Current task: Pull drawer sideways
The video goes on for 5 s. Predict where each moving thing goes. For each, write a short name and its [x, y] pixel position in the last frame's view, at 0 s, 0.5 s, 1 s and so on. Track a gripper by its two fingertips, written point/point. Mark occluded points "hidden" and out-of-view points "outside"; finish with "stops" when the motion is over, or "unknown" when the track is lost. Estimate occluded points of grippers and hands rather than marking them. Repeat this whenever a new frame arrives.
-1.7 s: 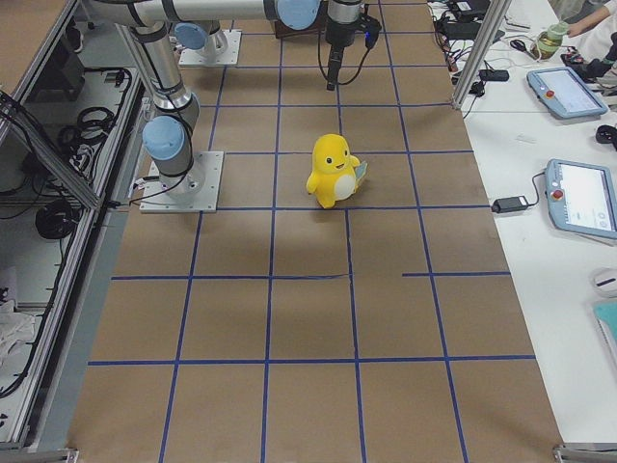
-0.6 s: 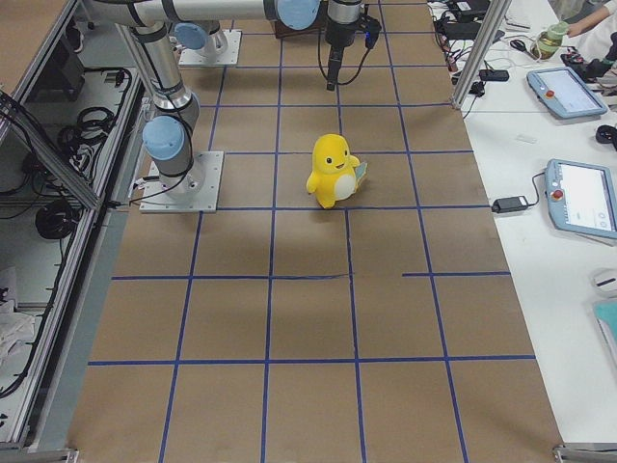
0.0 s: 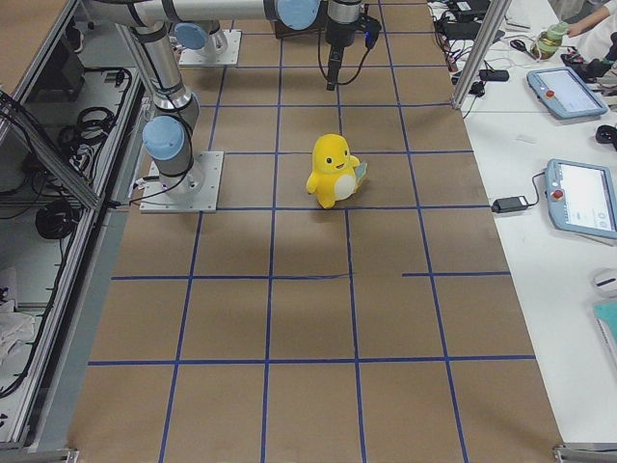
robot's left gripper: outside outside [316, 6]/[317, 23] [307, 18]/[306, 38] [310, 6]/[305, 28] [315, 0]/[308, 21] outside/[308, 17] outside/[309, 13] outside/[309, 10] outside/[311, 4] outside/[311, 3]

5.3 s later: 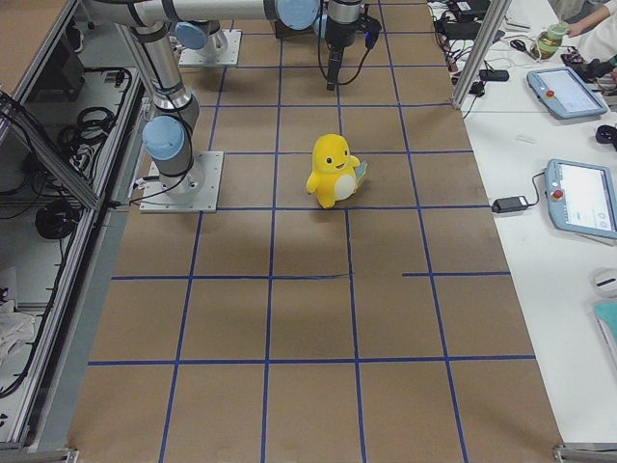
robot's left gripper: outside/[311, 4] outside/[311, 4] outside/[312, 5] [315, 1]/[313, 6] [315, 2]/[313, 7] [317, 4]/[315, 9] [318, 5]/[316, 10] stops

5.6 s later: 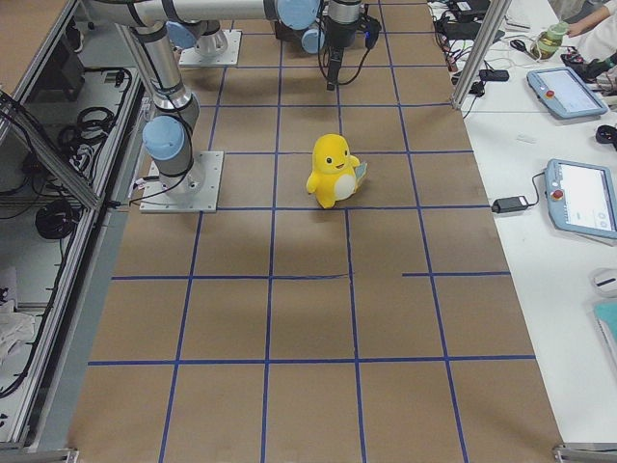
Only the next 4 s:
robot's left gripper: [320, 10]/[318, 16] [321, 9]/[317, 17] [322, 5]/[315, 26] [321, 6]/[318, 28] outside/[316, 16] outside outside stops

